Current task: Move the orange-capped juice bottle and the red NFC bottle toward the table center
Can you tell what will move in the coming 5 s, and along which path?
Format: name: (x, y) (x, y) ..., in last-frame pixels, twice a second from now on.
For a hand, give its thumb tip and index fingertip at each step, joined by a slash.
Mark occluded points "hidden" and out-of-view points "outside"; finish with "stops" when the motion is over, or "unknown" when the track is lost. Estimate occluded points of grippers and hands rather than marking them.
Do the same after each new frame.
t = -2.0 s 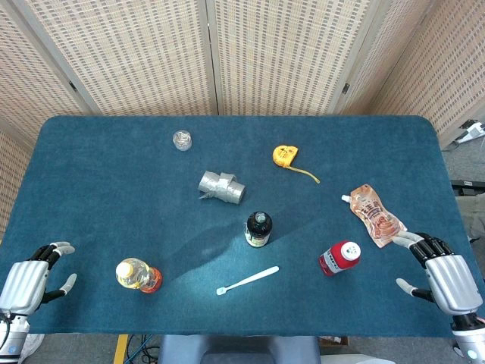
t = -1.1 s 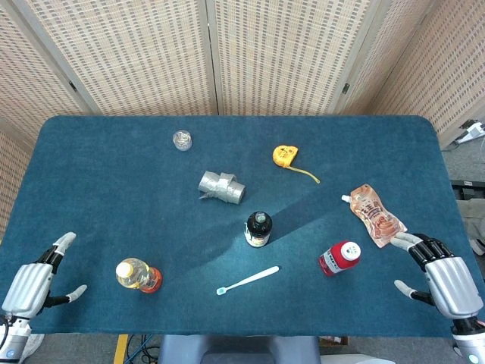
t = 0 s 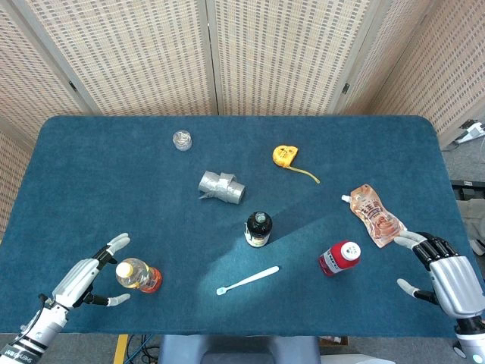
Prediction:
orange-capped juice bottle: (139, 276) (139, 276) (138, 277) (139, 271) (146, 254) (163, 235) (175, 225) (183, 221) (188, 221) (189, 221) (184, 220)
left robot hand: (129, 296)/(129, 240) (141, 295)/(142, 240) (146, 290)/(148, 254) (149, 281)/(147, 256) (158, 263)/(155, 238) (177, 245)/(173, 220) (187, 234)/(184, 211) (195, 230)/(192, 207) (202, 232)/(199, 207) (202, 231)/(203, 202) (192, 233)/(190, 181)

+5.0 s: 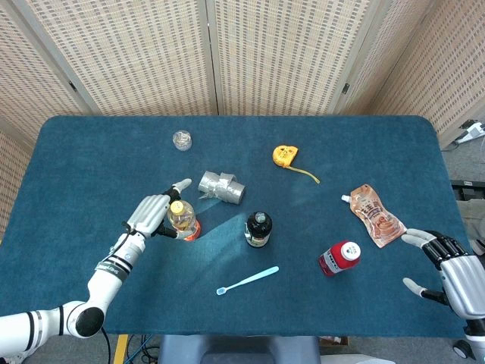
red NFC bottle with white cap: (339, 258) (339, 258) (339, 258) (339, 258) (339, 258) (339, 258) (338, 257) (335, 247) (329, 233) (325, 229) (322, 231)
left robot hand: (192, 233)/(190, 181) (159, 248)/(157, 195) (115, 274)/(111, 220) (95, 284)/(88, 229) (92, 286)/(85, 231) (93, 287)/(86, 232) (93, 287)/(85, 233) (93, 287)/(85, 233) stops
right robot hand: (404, 280)/(402, 237) (398, 278)/(396, 236) (386, 274)/(383, 234) (363, 273)/(357, 233) (349, 273)/(342, 233) (343, 273)/(337, 234) (333, 273)/(328, 239) (329, 262)/(325, 232) (323, 248)/(319, 219) (319, 243)/(316, 214) (315, 246)/(312, 217)

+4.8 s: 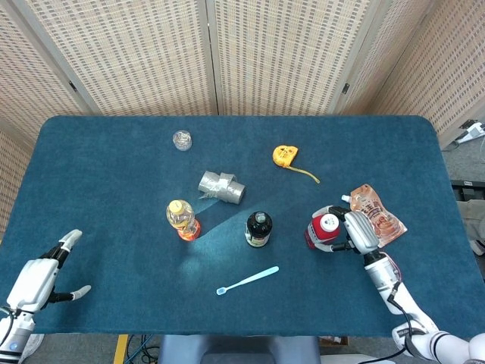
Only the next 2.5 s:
left robot hand: (90, 287)/(81, 232) (90, 287)/(80, 233) (89, 287)/(81, 233) (89, 288)/(81, 233) (87, 288)/(77, 233) (81, 287)/(69, 233)
right robot hand: (315, 245)/(312, 216) (315, 247)/(312, 218) (318, 249)/(314, 220) (327, 248)/(324, 207) (346, 253)/(344, 200) (377, 268)/(374, 212)

